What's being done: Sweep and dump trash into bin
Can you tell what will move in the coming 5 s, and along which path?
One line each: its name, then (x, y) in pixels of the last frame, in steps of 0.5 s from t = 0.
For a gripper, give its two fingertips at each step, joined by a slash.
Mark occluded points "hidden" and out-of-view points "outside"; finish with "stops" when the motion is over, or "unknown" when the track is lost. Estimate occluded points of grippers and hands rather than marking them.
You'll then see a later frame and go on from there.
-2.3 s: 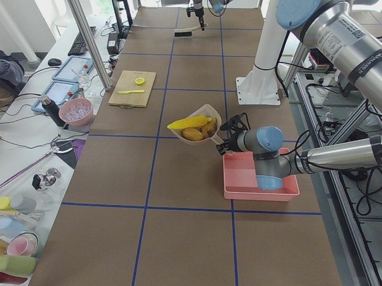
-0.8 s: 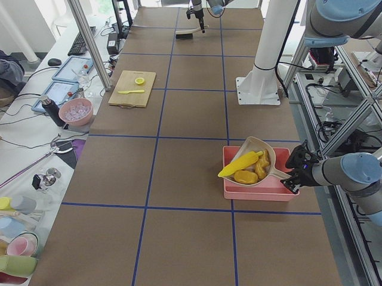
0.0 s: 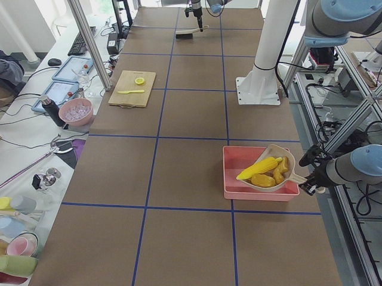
beige dustpan: (273, 170) (277, 173) (280, 176) (283, 178) (285, 181) (286, 184) (285, 182) (276, 174) (265, 165) (255, 155) (237, 143)
yellow corn cob: (259, 168) (256, 166) (253, 165) (251, 163) (250, 162) stops
yellow-brown potato: (263, 181) (262, 180) (262, 180) (261, 180) (259, 178) (257, 177) (238, 169) (234, 171) (236, 177) (238, 182) (238, 182)
knobbly ginger root: (281, 170) (278, 169) (275, 168) (272, 168) (268, 171) (265, 174) (262, 174) stops
robot's left gripper: (303, 184)/(303, 183) (305, 183)/(305, 183) (311, 185)/(311, 184) (312, 187)/(312, 187) (312, 185)/(312, 185) (313, 189)/(313, 189) (311, 188)/(311, 188) (303, 180)/(303, 180) (294, 173)/(294, 173) (280, 166)/(280, 165) (261, 157)/(261, 157)
robot's right gripper: (202, 32)/(201, 27) (201, 32)/(200, 27) (200, 32)/(199, 27) (198, 33)/(198, 28) (197, 34)/(196, 28) (195, 32)/(194, 27) (188, 23)/(188, 18) (184, 14)/(184, 9) (185, 7)/(187, 3) (188, 7)/(189, 2) (188, 6)/(189, 0)

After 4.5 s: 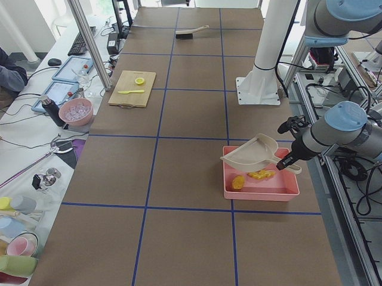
beige dustpan: (255, 155) (238, 144) (221, 132) (206, 121) (197, 111) (188, 102) (184, 99) (184, 102) (184, 105) stops
robot's left gripper: (281, 166)/(281, 166) (262, 158)/(262, 158) (240, 147)/(241, 147) (220, 129)/(220, 129) (201, 116)/(201, 116) (186, 111)/(186, 111) (179, 111)/(179, 111) (181, 113)/(181, 113) (176, 114)/(187, 114) (173, 122)/(189, 119) (154, 151)/(169, 141)

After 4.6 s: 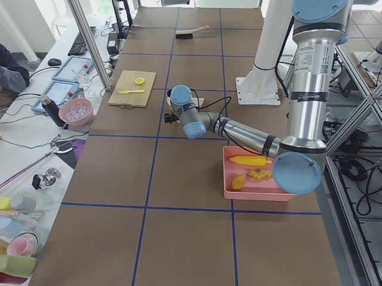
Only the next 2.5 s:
robot's left gripper: (168, 126)/(185, 122) (152, 156)/(166, 145) (156, 171)/(161, 154) (163, 184)/(164, 164) stops

